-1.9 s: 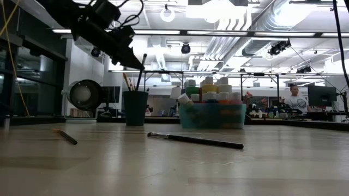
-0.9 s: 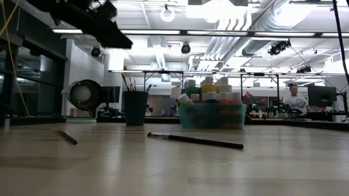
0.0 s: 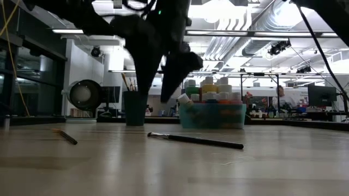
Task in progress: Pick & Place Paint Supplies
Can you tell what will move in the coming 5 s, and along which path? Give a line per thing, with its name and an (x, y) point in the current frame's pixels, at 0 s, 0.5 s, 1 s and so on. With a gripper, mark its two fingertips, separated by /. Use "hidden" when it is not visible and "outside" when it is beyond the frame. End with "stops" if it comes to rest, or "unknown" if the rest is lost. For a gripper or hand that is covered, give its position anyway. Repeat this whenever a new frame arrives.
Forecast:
black paintbrush with silver ferrule: (195, 140) (195, 140) (195, 140) (196, 140) (196, 141) (189, 131) (160, 74) (131, 17) (121, 4) stops
robot's left gripper: (115, 35)/(114, 30) (113, 37)/(111, 31) (113, 36)/(111, 31) (113, 37)/(111, 31) (113, 37)/(111, 31) (113, 35)/(110, 29) (114, 29)/(108, 21) (117, 0)/outside outside (124, 4)/outside outside
robot's right gripper: (143, 94)/(163, 100) (142, 130)/(166, 129) (142, 145)/(167, 143) (151, 149)/(165, 147) (157, 152)/(158, 152) (149, 115)/(149, 115) (144, 42)/(144, 43) outside outside stops

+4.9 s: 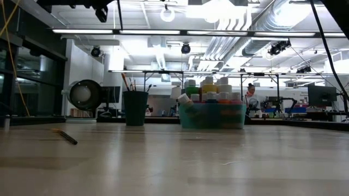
black paintbrush with silver ferrule: (118, 2) (121, 12) (135, 63) (135, 102) stops
robot's left gripper: outside outside (141, 45)/(141, 45) (141, 73)/(142, 72) (134, 61)/(135, 57) (121, 47)/(121, 44) (115, 52)/(114, 48) (94, 61)/(83, 55) (74, 102)/(53, 102) (62, 128)/(42, 128) (59, 125)/(54, 125)
robot's right gripper: outside outside outside outside outside outside outside/(228, 8) outside/(252, 22) (260, 2)/(252, 27) stops

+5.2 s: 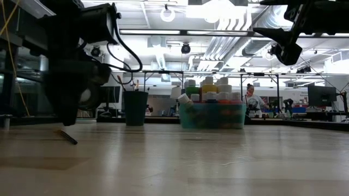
black paintbrush with orange bristles: (65, 136) (65, 136) (65, 136) (65, 136) (61, 136) (61, 136) (61, 136) (61, 136) (61, 136) (66, 134) (81, 111)
robot's left gripper: (68, 125)/(70, 124) (58, 123)/(72, 122) (53, 136)/(70, 135) (45, 126)/(62, 127) (41, 127)/(58, 128) (52, 102)/(69, 102) (50, 102)/(46, 107) (63, 110)/(42, 109) (47, 126)/(22, 125) (45, 134)/(30, 135) (48, 126)/(48, 126)
robot's right gripper: (259, 3)/(253, 27) (257, 7)/(252, 31) outside/(256, 24) outside/(260, 21) outside/(261, 21) outside/(261, 21) stops

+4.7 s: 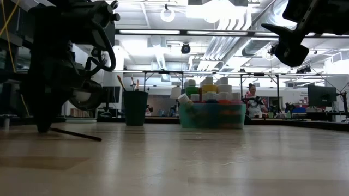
black paintbrush with orange bristles: (69, 133) (90, 97) (114, 65) (128, 59) (127, 69) (126, 85) (128, 99) stops
robot's left gripper: (42, 135)/(41, 135) (59, 107)/(59, 107) (89, 58)/(89, 58) (107, 58)/(107, 58) (112, 56)/(112, 56) (119, 65)/(119, 65) (128, 62)/(119, 65) (146, 24)/(143, 25) (142, 10)/(140, 11) (117, 27)/(113, 25) (102, 38)/(97, 38)

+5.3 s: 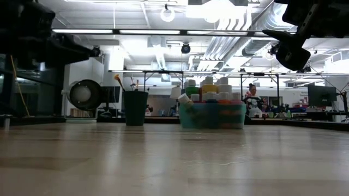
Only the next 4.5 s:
robot's left gripper: (96, 55)/(89, 58) (90, 51)/(84, 57) (88, 59)/(80, 66) (88, 59)/(80, 67) (88, 59)/(80, 66) (87, 59)/(80, 67) (87, 60)/(79, 67) (87, 60)/(79, 67) (87, 59)/(80, 67) (89, 54)/(82, 62)
robot's right gripper: (275, 0)/(263, 29) (275, 1)/(263, 30) outside/(270, 23) (297, 45)/(285, 69) (276, 35)/(270, 56) (274, 32)/(268, 52) (274, 34)/(269, 54) (275, 45)/(267, 58) stops

